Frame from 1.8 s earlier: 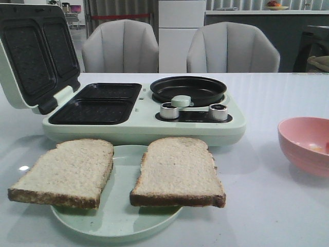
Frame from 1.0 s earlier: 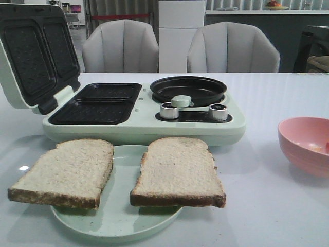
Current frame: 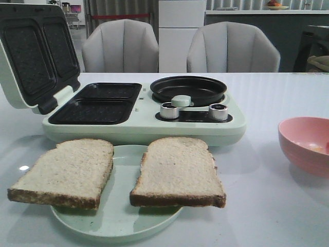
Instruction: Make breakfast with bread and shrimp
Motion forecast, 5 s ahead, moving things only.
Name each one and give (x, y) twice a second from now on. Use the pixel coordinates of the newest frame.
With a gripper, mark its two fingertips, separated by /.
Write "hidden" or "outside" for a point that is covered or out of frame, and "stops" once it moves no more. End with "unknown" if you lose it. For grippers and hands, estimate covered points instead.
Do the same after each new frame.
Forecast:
bread slice: (64, 173) (64, 173) (64, 173) (64, 173) (64, 172) (63, 168) (62, 165) (73, 112) (95, 51) (111, 46) (114, 63)
robot's left gripper: outside outside outside outside (10, 151)/(9, 198) (37, 159)/(34, 200) (36, 174)/(34, 193) (18, 99)/(20, 113) (40, 4)/(44, 19) (69, 15)/(72, 25) (84, 39)/(87, 47)

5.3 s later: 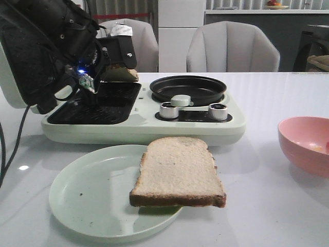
bread slice: (113, 74) (113, 79) (112, 83) (112, 86) stops
bread slice: (177, 172) (177, 172) (177, 172) (177, 172) (177, 172) (177, 172) (177, 172) (177, 172) (178, 173) (181, 153) (159, 100)
pale green plate: (120, 192) (120, 192) (120, 192) (120, 192) (120, 192) (120, 192) (120, 192) (120, 192) (122, 192) (128, 191) (128, 191)
robot's left gripper: (86, 49)/(89, 59) (82, 47)/(89, 67) (56, 14)/(70, 37) outside/(15, 15) outside outside outside stops
robot's right gripper: outside outside outside outside outside outside (226, 167)/(269, 183) (191, 164)/(227, 179) (182, 172)/(210, 183) (187, 139)/(203, 145) (166, 83)/(181, 92)

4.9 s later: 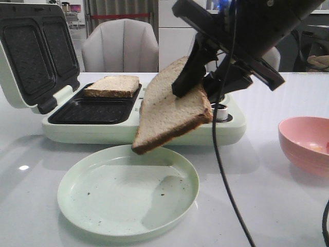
bread slice: (172, 105) (108, 79) (93, 93) (96, 100) stops
sandwich maker lid: (36, 56) (36, 56) (36, 56) (36, 56) (36, 56) (36, 56) (36, 56) (36, 56) (38, 56) (46, 56) (55, 56)
robot's right gripper: (178, 96)/(193, 105) (109, 57)/(122, 66) (91, 79)/(111, 92) (105, 65)/(130, 80) (162, 33)/(192, 41) (292, 60)/outside outside outside stops

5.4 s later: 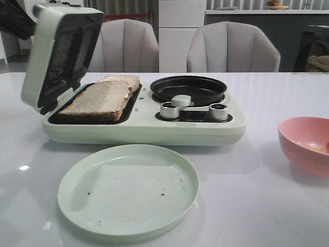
sandwich maker lid: (62, 56) (94, 87) (95, 92) stops
pink bowl: (317, 147) (317, 147) (317, 147) (317, 147) (317, 147) (317, 147) (317, 147) (318, 146) (311, 110) (272, 41) (224, 15)
shrimp: (316, 149) (316, 149) (316, 149) (316, 149) (316, 149) (316, 149) (316, 149) (317, 149) (310, 116) (265, 53) (212, 34)
shrimp: (327, 148) (327, 148) (327, 148) (327, 148) (327, 148) (327, 148) (327, 148) (328, 148) (321, 113) (275, 48) (218, 28)
robot's left gripper: (26, 19)/(30, 15) (75, 0)/outside outside outside outside stops

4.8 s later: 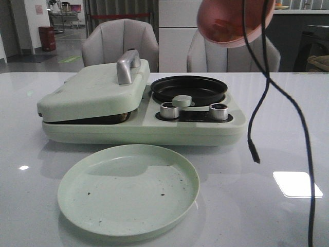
pink bowl: (235, 16) (217, 11) (211, 11) (205, 13) (205, 5) (238, 1) (321, 81) (308, 136) (312, 145) stops
shrimp: (220, 33) (209, 33) (202, 36) (195, 41) (169, 94) stops
shrimp: (226, 27) (217, 27) (212, 32) (206, 39) (191, 97) stops

